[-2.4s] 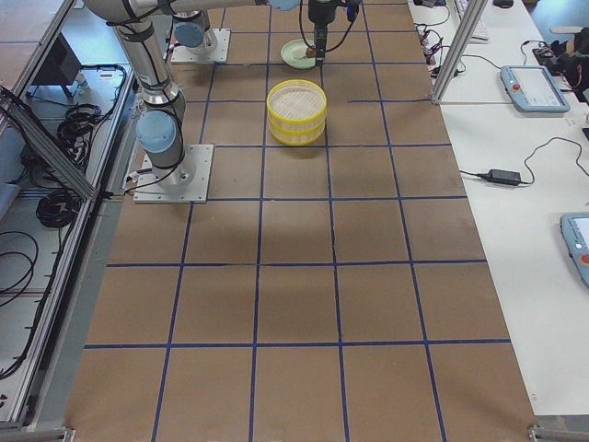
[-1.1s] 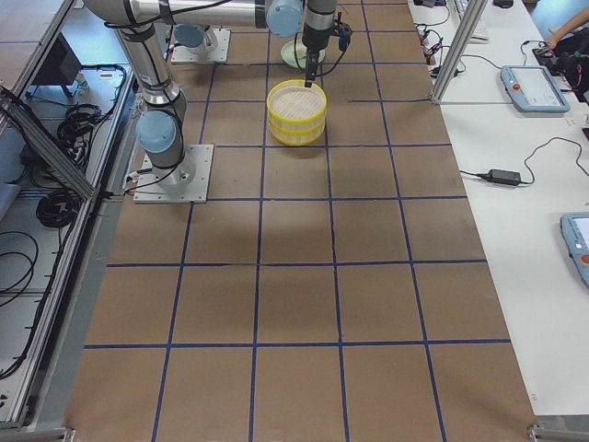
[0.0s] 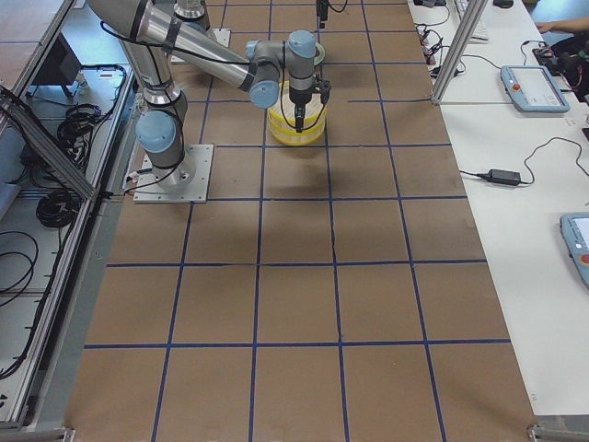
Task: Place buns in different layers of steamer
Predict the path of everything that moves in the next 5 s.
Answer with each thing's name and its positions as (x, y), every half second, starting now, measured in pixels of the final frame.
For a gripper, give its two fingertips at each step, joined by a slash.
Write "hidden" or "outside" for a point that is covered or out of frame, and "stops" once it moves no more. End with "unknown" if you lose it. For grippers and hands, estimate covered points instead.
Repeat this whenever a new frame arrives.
yellow steamer layer: (296, 105) (299, 104) (302, 103) (306, 110) (310, 116) (310, 127) (309, 140) (308, 144) (307, 144) (307, 126) (307, 109)
left gripper: (299, 132)/(299, 124) (300, 129)/(300, 124) (300, 127)/(300, 123) (304, 134)/(304, 130) (308, 140)/(308, 136) (309, 151)/(309, 147) (308, 163)/(308, 159) (307, 167)/(307, 163) (307, 168)/(307, 164) (308, 150)/(308, 147) (309, 133)/(309, 129)
right gripper: (321, 29)/(321, 24) (313, 38)/(313, 33) (305, 47)/(305, 41) (307, 45)/(307, 41) (310, 44)/(310, 40) (313, 48)/(313, 44) (315, 54)/(315, 50) (314, 67)/(314, 62) (311, 82)/(311, 77) (320, 63)/(320, 58) (328, 45)/(328, 39)

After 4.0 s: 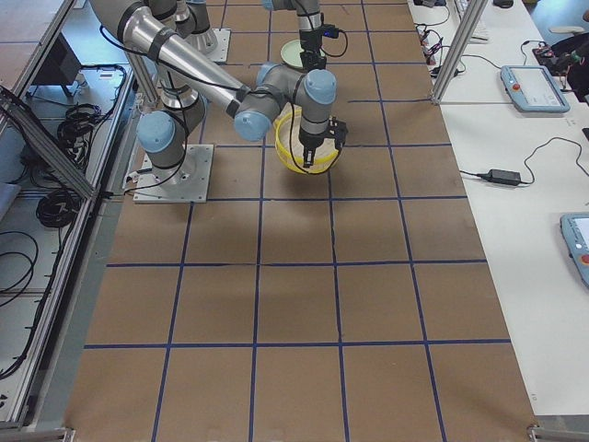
yellow steamer layer: (307, 144) (307, 126) (307, 109) (307, 99) (305, 99) (303, 101) (301, 103) stops
left gripper: (307, 168)/(307, 164) (308, 150)/(308, 147) (309, 133)/(309, 129) (309, 123)/(309, 120) (308, 123)/(308, 120) (306, 124)/(306, 121) (305, 126)/(305, 122) (305, 128)/(305, 122) (307, 122)/(308, 114) (314, 96)/(315, 89) (312, 86)/(313, 79)
right gripper: (311, 82)/(311, 77) (320, 63)/(320, 58) (328, 45)/(328, 39) (329, 38)/(329, 32) (318, 47)/(318, 42) (314, 50)/(314, 45) (315, 49)/(315, 45) (320, 45)/(320, 40) (323, 45)/(323, 40) (322, 57)/(322, 52) (320, 67)/(320, 62)

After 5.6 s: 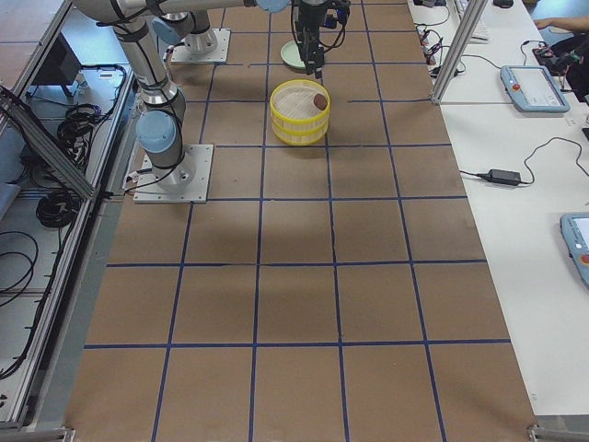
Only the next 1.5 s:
brown bun: (319, 101) (312, 106) stops
right gripper: (318, 79)/(318, 73) (331, 53)/(331, 48) outside outside

